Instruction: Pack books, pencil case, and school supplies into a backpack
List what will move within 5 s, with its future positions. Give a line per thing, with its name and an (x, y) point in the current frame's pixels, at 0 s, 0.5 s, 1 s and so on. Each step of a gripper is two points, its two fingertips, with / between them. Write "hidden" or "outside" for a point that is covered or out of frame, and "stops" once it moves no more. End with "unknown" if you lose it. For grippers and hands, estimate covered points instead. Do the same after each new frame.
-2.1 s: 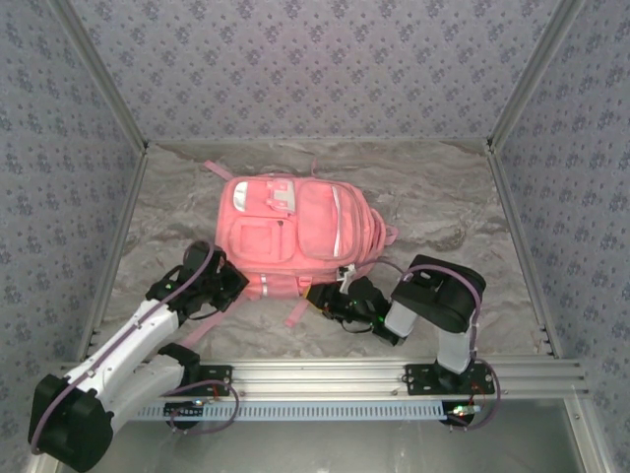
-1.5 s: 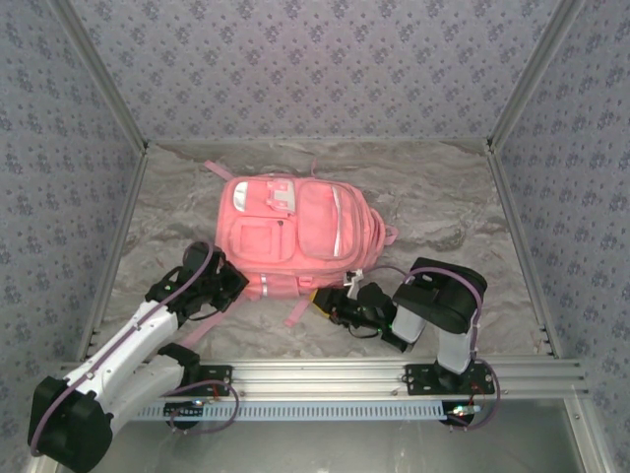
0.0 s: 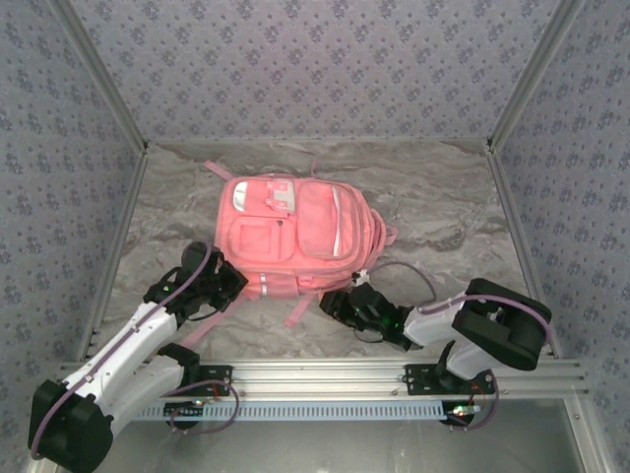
pink backpack: (299, 236) (299, 236) (299, 236) (298, 237) (295, 238) (294, 238) (298, 232) (306, 221) (300, 224) stops
robot's left gripper: (249, 282)/(249, 282) (249, 282)/(249, 282) (249, 282)/(249, 282) (245, 282)/(245, 282) (240, 283)/(240, 283) (240, 283)/(240, 283) (238, 264)/(238, 264) (222, 235)/(236, 220) (235, 288)/(243, 273) (251, 280)/(257, 266) (260, 280)/(263, 272)
robot's right gripper: (321, 299)/(328, 303) (315, 294)/(321, 299) (318, 298)/(319, 299) (321, 297)/(321, 297) (333, 298)/(333, 298) (354, 293)/(354, 293) (351, 296)/(351, 296) (293, 299)/(294, 299) (267, 302)/(268, 302) stops

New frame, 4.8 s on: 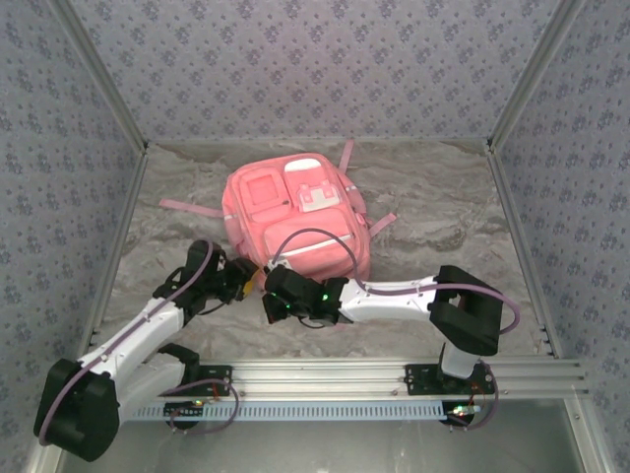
pink backpack: (296, 225) (296, 225) (296, 226) (296, 228) (294, 230) (291, 231) (281, 228) stops
robot's left gripper: (257, 282)/(262, 270) (262, 275)/(262, 275) (261, 275)/(261, 275) (259, 276)/(259, 276) (254, 277)/(254, 277) (247, 273)/(247, 273) (210, 256)/(219, 245) (226, 304)/(235, 288) (231, 288)/(238, 275) (238, 286)/(241, 280) (238, 282)/(238, 282)
robot's right gripper: (266, 300)/(266, 300) (266, 300)/(267, 300) (276, 299)/(277, 299) (290, 303)/(291, 302) (308, 307)/(309, 307) (325, 304)/(325, 304) (266, 299)/(266, 299) (248, 297)/(248, 297) (248, 297)/(248, 297) (248, 299)/(249, 299) (256, 300)/(256, 300)

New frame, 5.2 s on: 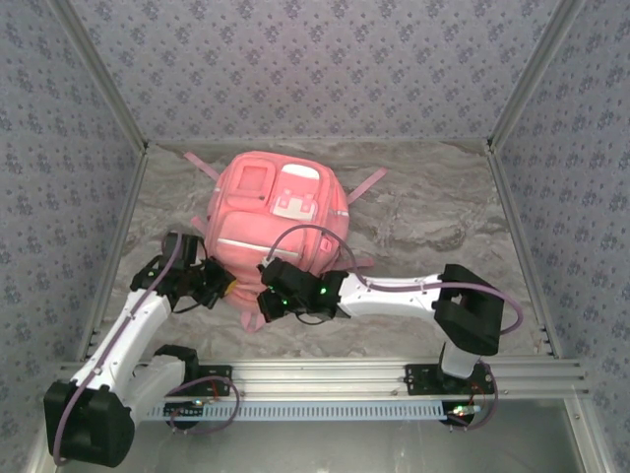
pink backpack: (277, 227) (275, 226) (274, 226) (273, 226) (273, 226) (276, 227) (294, 235) (312, 243) (319, 246) stops
robot's left gripper: (237, 281)/(237, 281) (233, 276)/(233, 276) (232, 275)/(232, 275) (230, 274)/(230, 274) (228, 274)/(228, 274) (229, 277)/(229, 277) (229, 284)/(235, 274) (226, 283)/(245, 261) (221, 247)/(243, 234) (207, 223)/(239, 226) (188, 225)/(222, 224)
robot's right gripper: (261, 301)/(261, 301) (276, 296)/(277, 296) (297, 291)/(298, 291) (315, 281)/(316, 281) (333, 265)/(334, 265) (342, 258)/(342, 258) (347, 256)/(348, 256) (385, 258)/(386, 258) (394, 239)/(424, 251) (399, 242)/(432, 242) (394, 250)/(429, 242)

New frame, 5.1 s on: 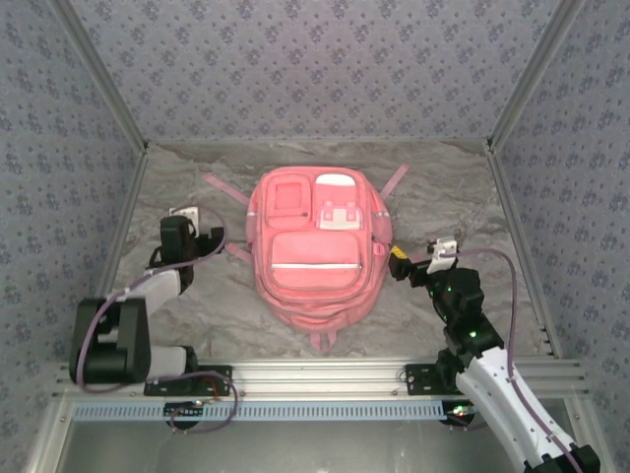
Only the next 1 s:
robot's right gripper: (396, 247)/(431, 239) (406, 242)/(444, 236) (424, 222)/(457, 223)

